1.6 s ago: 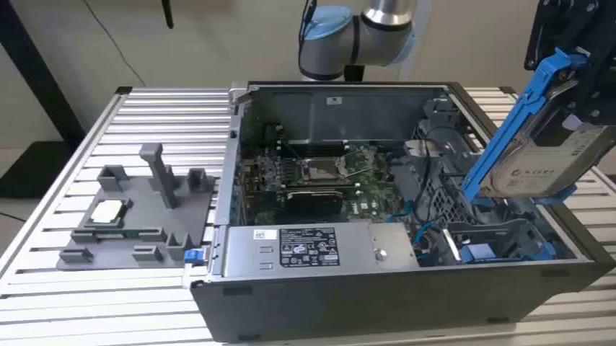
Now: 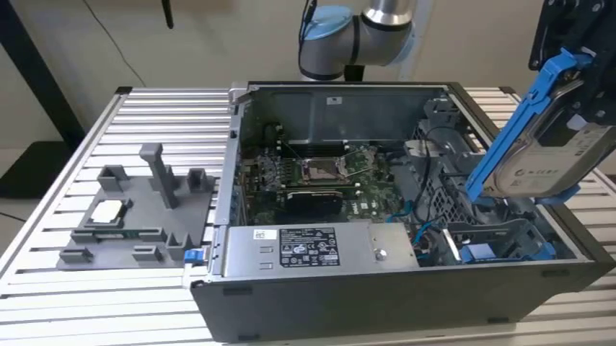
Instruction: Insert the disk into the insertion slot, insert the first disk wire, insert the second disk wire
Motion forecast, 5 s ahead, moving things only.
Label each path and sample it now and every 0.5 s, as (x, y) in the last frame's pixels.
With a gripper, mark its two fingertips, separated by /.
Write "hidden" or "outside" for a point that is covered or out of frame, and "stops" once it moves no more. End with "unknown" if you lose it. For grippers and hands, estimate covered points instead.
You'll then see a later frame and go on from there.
hard disk in blue caddy: (559, 136) (562, 139) (563, 143) (559, 150) (555, 156) (551, 161) (548, 166) (545, 170) (541, 175) (538, 179) (535, 183)
gripper: (534, 127)/(550, 143) (537, 129)/(553, 145) (537, 134)/(553, 150) (533, 141)/(549, 157) (529, 147)/(544, 163) (525, 153)/(540, 169) (522, 157)/(537, 173) (520, 161)/(534, 178) (517, 165)/(531, 182) (515, 169)/(528, 186) (512, 173)/(525, 190)

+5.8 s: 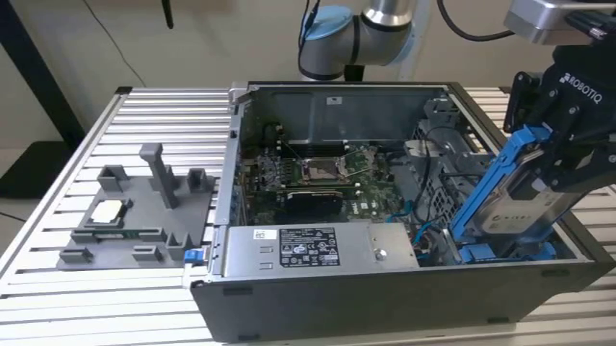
hard disk in blue caddy: (530, 189) (528, 193) (527, 195) (527, 197) (524, 198) (522, 200) (520, 202) (518, 204) (517, 206) (509, 216) (502, 226)
gripper: (508, 180)/(520, 197) (505, 184)/(517, 201) (504, 188)/(516, 204) (507, 190)/(518, 206) (502, 190)/(513, 206) (497, 190)/(508, 206) (494, 195)/(504, 211) stops

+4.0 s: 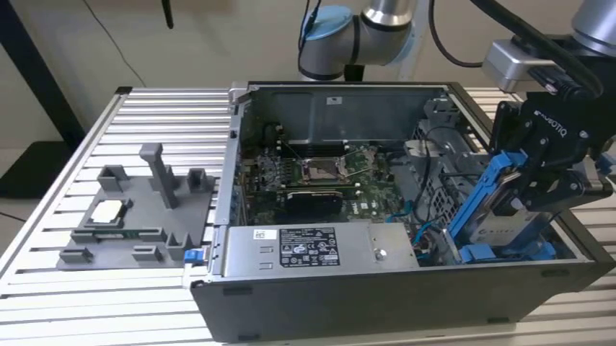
hard disk in blue caddy: (517, 206) (509, 216) (502, 226) (495, 236) (487, 247) (484, 251) stops
gripper: (493, 197)/(503, 213) (493, 197)/(503, 213) (493, 197)/(503, 213) (492, 195)/(504, 215) (489, 190)/(508, 219) (495, 180)/(515, 209) (495, 176)/(515, 206) (490, 171)/(509, 199) (485, 166)/(504, 193) stops

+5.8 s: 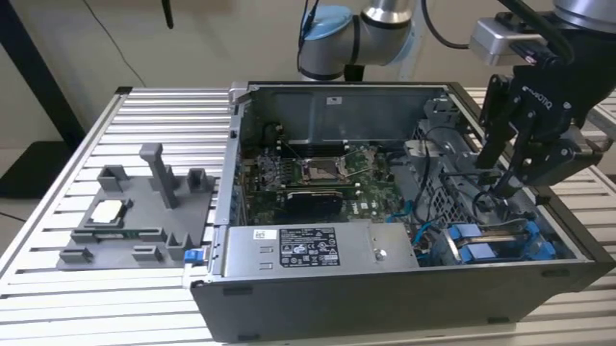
gripper: (483, 167)/(501, 194) (482, 169)/(500, 195) (482, 168)/(499, 195) (485, 175)/(494, 190) (487, 179)/(491, 185) (488, 179)/(491, 185) (488, 179)/(492, 185) (490, 180)/(494, 186) (491, 184)/(495, 189) stops

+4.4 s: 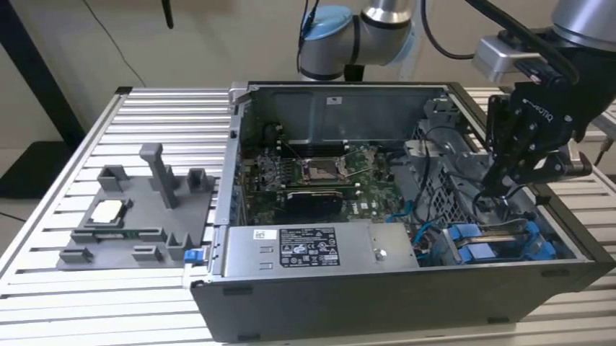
gripper: (492, 187)/(496, 192) (492, 188)/(496, 193) (493, 190)/(497, 196) (496, 196)/(500, 202) (496, 199)/(500, 205) (497, 202)/(502, 207) (500, 203)/(505, 209) (502, 204)/(506, 210) stops

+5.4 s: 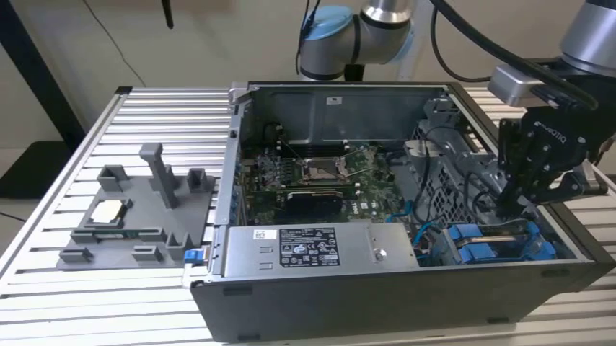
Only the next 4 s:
gripper: (506, 207)/(511, 212) (507, 207)/(511, 213) (507, 208)/(512, 214) (508, 210)/(513, 216) (511, 213)/(516, 219) (513, 217)/(518, 222) stops

